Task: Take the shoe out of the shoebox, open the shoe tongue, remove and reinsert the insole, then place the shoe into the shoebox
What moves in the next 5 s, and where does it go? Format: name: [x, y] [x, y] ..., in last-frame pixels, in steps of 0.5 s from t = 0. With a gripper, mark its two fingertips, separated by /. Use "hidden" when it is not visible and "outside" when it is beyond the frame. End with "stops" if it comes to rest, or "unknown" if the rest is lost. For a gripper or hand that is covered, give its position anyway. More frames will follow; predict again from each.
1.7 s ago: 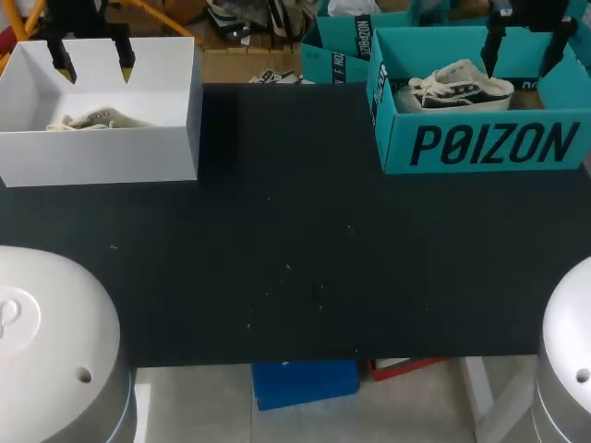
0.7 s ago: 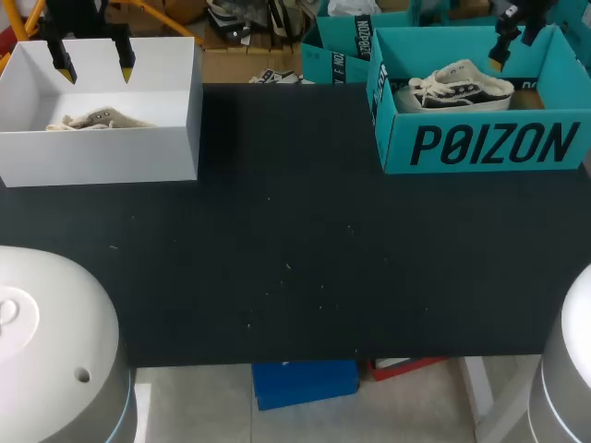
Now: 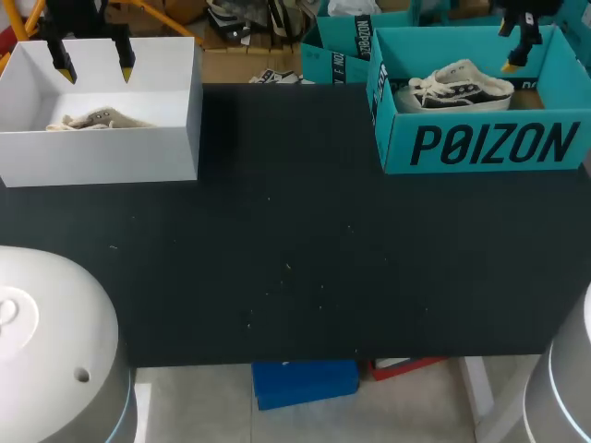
black and white canvas sneaker: [455, 94] [455, 94] [455, 94] [455, 94] [455, 94] [455, 94] [456, 94] [459, 86] [465, 73] [454, 63] [417, 58]
robot's right gripper: [505, 70]/[502, 38] [499, 73]/[483, 44] [472, 86]/[463, 63] [470, 92]/[466, 79] [470, 97]/[465, 86] [466, 108]/[462, 97] [465, 115]/[462, 109] [466, 105]/[466, 104] [473, 85]/[473, 84] [481, 62]/[481, 62] [485, 35]/[485, 34]

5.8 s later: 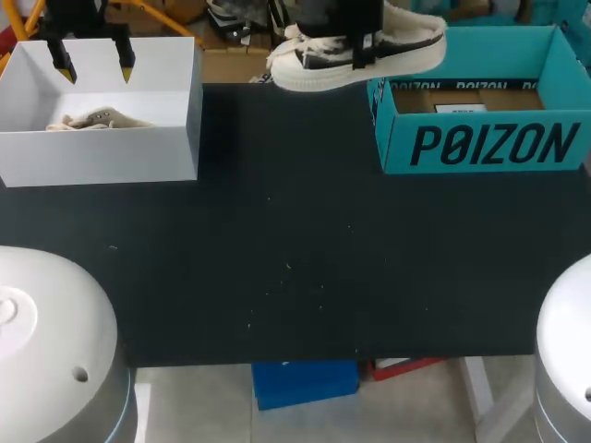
black and white canvas sneaker: [358, 49] [297, 123] [267, 184] [265, 210] [272, 228] stops
robot's right gripper: [371, 63]/[371, 62] [305, 141]/[305, 140] [272, 201]/[272, 200] [272, 228]/[272, 227] [280, 246]/[280, 245] [281, 252]/[284, 225] [295, 226]/[292, 182] [326, 190]/[321, 144] [348, 187]/[339, 142] stops

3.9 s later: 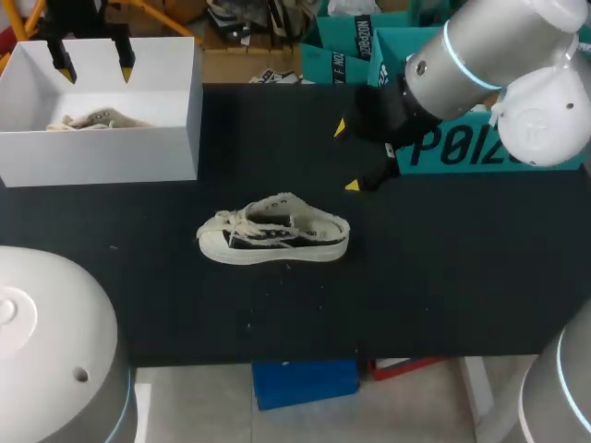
robot's left gripper: [76, 79]/[124, 79] [76, 79]/[124, 79] [76, 79]/[124, 79] [76, 79]/[124, 79] [76, 79]/[124, 79] [76, 79]/[124, 79] [76, 79]/[124, 79] [76, 79]/[124, 79] [76, 79]/[124, 79] [76, 79]/[124, 79] [106, 88]/[156, 91]
robot's right gripper: [347, 187]/[339, 141] [350, 188]/[341, 142] [350, 189]/[341, 143] [348, 206]/[344, 161] [347, 219]/[346, 178] [342, 242]/[342, 203] [334, 249]/[334, 213] [323, 254]/[323, 219] [317, 258]/[317, 224] stops

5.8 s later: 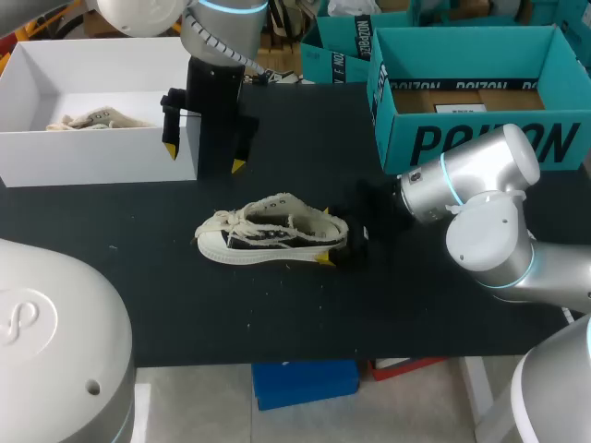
robot's left gripper: [177, 155]/[228, 168] [179, 145]/[230, 156] [218, 164]/[266, 172] [243, 197]/[288, 212] [258, 206]/[302, 223] [252, 214]/[293, 231] [263, 218]/[282, 227] [278, 215]/[279, 216] [273, 200]/[274, 200] [243, 198]/[244, 199] [220, 209]/[221, 209]

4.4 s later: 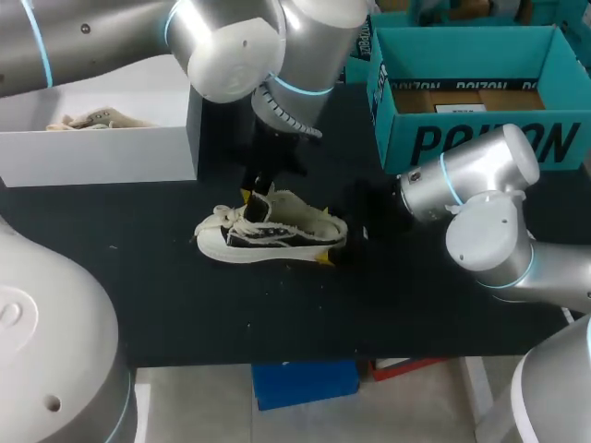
robot's left gripper: [250, 198]/[251, 198] [223, 206]/[224, 206] [216, 216]/[217, 216] [212, 213]/[230, 217] [218, 185]/[253, 202] [244, 184]/[247, 188] [249, 188]/[249, 188] [273, 185]/[273, 185] [265, 191]/[265, 191] [271, 202]/[271, 202] [278, 217]/[278, 217]

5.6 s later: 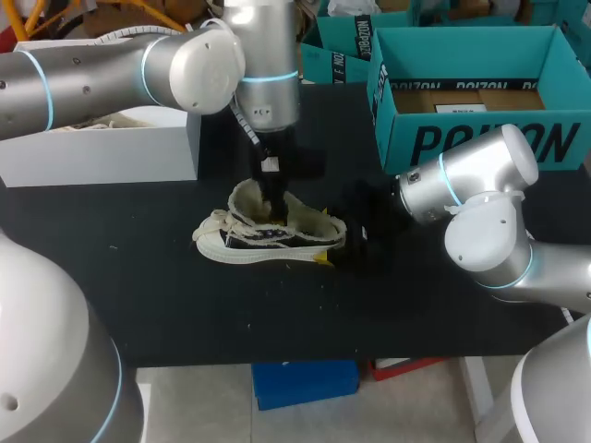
robot's left gripper: [282, 235]/[282, 235] [284, 247]/[284, 247] [284, 250]/[284, 250] [284, 256]/[284, 256] [284, 256]/[284, 256] [283, 249]/[282, 256] [280, 246]/[281, 257] [270, 245]/[272, 258] [266, 239]/[269, 253] [268, 249]/[268, 251] [266, 253]/[266, 254]

